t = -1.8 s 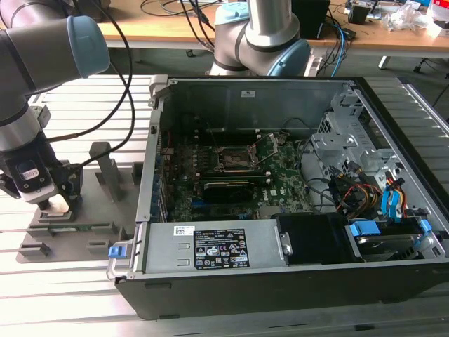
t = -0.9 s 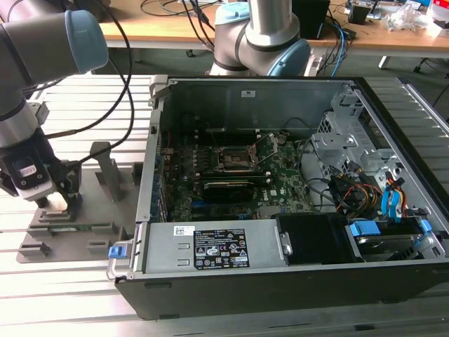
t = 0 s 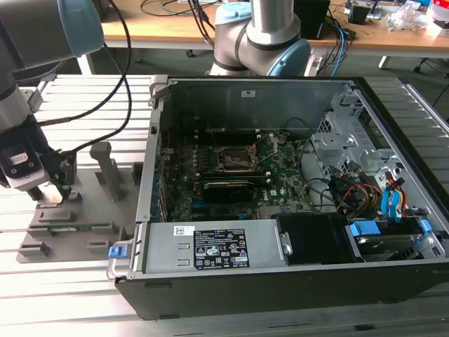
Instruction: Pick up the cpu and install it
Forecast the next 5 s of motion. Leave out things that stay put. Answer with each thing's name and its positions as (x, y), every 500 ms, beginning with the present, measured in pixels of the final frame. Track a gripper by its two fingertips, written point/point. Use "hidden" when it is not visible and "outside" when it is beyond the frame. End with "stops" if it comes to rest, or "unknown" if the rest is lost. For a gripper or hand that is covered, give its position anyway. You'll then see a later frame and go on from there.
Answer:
square silver CPU chip: (51, 196) (45, 189) (39, 181) (32, 172) (25, 162) (18, 154) (11, 145) (5, 138) hidden hidden hidden
gripper: (74, 201)/(49, 203) (70, 195)/(45, 197) (66, 188)/(40, 190) (60, 179)/(33, 181) (55, 171)/(26, 172) (50, 164)/(21, 165) (46, 158)/(16, 159) (41, 149)/(10, 150) (36, 140)/(3, 142) (29, 130)/outside (20, 117)/outside

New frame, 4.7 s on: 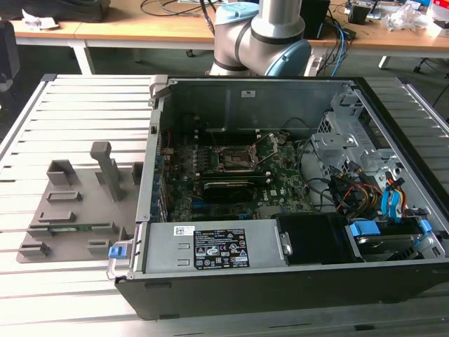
square silver CPU chip: hidden hidden hidden hidden hidden hidden (4, 55) (15, 58) (35, 64) (51, 70) (64, 74)
gripper: (26, 125)/outside (18, 112)/outside (5, 92)/outside outside outside (16, 76)/outside (42, 80)/(4, 81) (58, 82)/(21, 83) (77, 86)/(41, 87) (89, 90)/(54, 91) (97, 94)/(63, 95)

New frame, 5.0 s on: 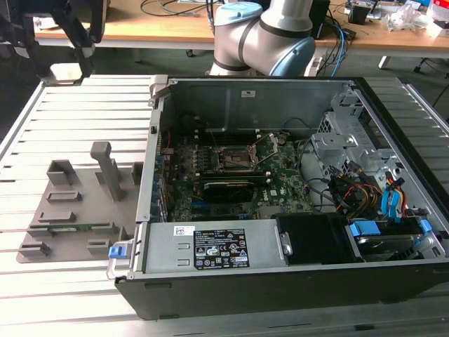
square silver CPU chip: (64, 74) (75, 79) (86, 82) (94, 85) (100, 89) (107, 93) (123, 94) (140, 94) (156, 95) (166, 95) (177, 95)
gripper: (97, 94)/(63, 95) (105, 97)/(71, 98) (114, 99)/(81, 100) (123, 102)/(91, 103) (128, 106)/(96, 107) (132, 109)/(101, 110) (147, 108)/(116, 109) (160, 109)/(130, 110) (176, 109)/(146, 110) (184, 109)/(154, 110) (197, 109)/(167, 110)

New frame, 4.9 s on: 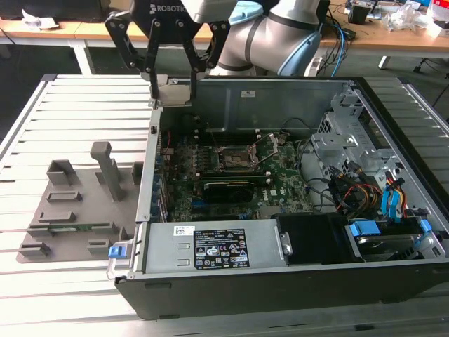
square silver CPU chip: (174, 95) (188, 96) (198, 96) (208, 96) (216, 96) (225, 96) (233, 96) (240, 96) (247, 98) (253, 99) (256, 98)
gripper: (194, 109)/(164, 110) (204, 109)/(175, 110) (213, 109)/(184, 110) (225, 108)/(196, 109) (236, 108)/(207, 109) (241, 108)/(213, 109) (245, 108)/(217, 109) (262, 102)/(235, 103) (272, 103)/(246, 103) (271, 107)/(245, 108) (266, 105)/(241, 105)

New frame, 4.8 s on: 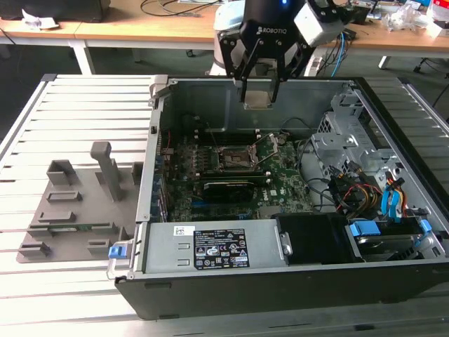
square silver CPU chip: (257, 100) (254, 97) (253, 105) (252, 110) (251, 114) (250, 116) (249, 118) stops
gripper: (267, 108)/(242, 108) (265, 104)/(240, 104) (263, 110)/(239, 111) (262, 117)/(238, 118) (261, 121)/(238, 121) (259, 123)/(236, 123) (258, 126)/(236, 126) stops

